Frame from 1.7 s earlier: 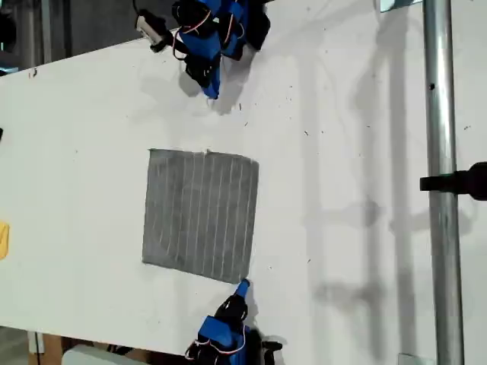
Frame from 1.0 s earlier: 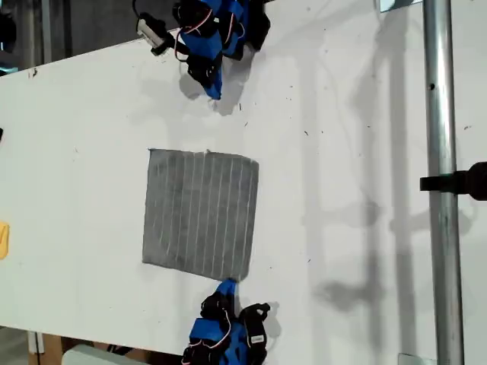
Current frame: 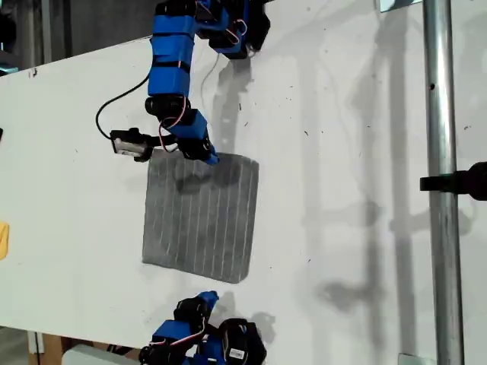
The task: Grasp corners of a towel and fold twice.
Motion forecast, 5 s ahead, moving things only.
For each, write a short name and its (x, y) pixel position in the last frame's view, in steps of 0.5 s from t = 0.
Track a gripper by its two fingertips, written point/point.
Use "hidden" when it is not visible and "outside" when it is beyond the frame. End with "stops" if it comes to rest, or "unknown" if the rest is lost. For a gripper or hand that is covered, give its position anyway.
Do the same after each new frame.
gray striped towel: (199, 214) (199, 214) (199, 214) (199, 213) (199, 212) (199, 212) (199, 212) (199, 212) (199, 211) (209, 208) (204, 207)
robot's left gripper: (213, 289)/(213, 289) (210, 287)/(210, 287) (211, 287)/(211, 287) (211, 287)/(211, 287) (213, 284)/(213, 284) (216, 271)/(211, 289) (233, 265)/(228, 282) (244, 268)/(241, 285) (246, 262)/(246, 262) (242, 270)/(242, 270) (219, 270)/(219, 270)
robot's right gripper: (212, 157)/(212, 157) (227, 166)/(236, 183) (239, 160)/(251, 177) (236, 159)/(245, 173) (236, 161)/(236, 161) (236, 161)/(236, 161) (237, 162)/(237, 162) (238, 162)/(238, 162) (238, 161)/(239, 161) (239, 157)/(239, 157) (221, 153)/(221, 153)

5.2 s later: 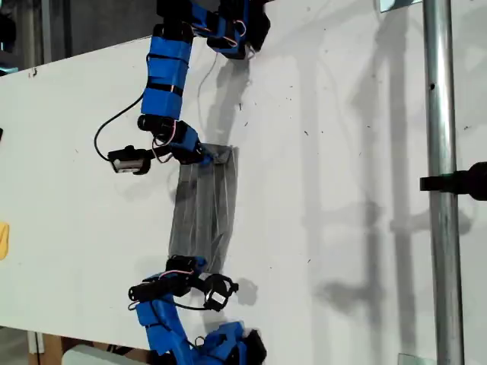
gray striped towel: (202, 207) (198, 204) (193, 201) (196, 201) (193, 202) (195, 200) (196, 199) (196, 199) (196, 200) (197, 189) (197, 175)
robot's left gripper: (203, 264)/(203, 265) (175, 246)/(175, 247) (174, 250)/(174, 250) (200, 257)/(197, 269) (189, 266)/(187, 281) (201, 279)/(199, 293) (255, 300)/(253, 312) (264, 288)/(262, 296) (264, 286)/(261, 295) (258, 283)/(258, 288) (252, 282)/(253, 284)
robot's right gripper: (205, 146)/(205, 146) (177, 135)/(177, 136) (183, 137)/(183, 138) (215, 138)/(215, 138) (204, 132)/(210, 149) (208, 95)/(208, 116) (228, 83)/(221, 108) (210, 117)/(205, 142) (209, 131)/(205, 154) (205, 145)/(204, 149) (205, 94)/(204, 94)

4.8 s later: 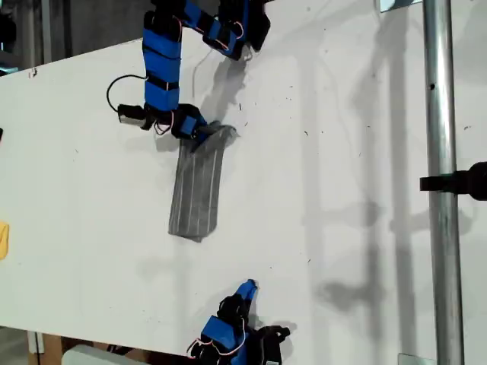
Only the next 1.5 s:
gray striped towel: (199, 179) (196, 169) (193, 159) (191, 152)
robot's right gripper: (207, 125)/(207, 126) (193, 88)/(192, 89) (177, 151)/(175, 157) (152, 152)/(145, 167)

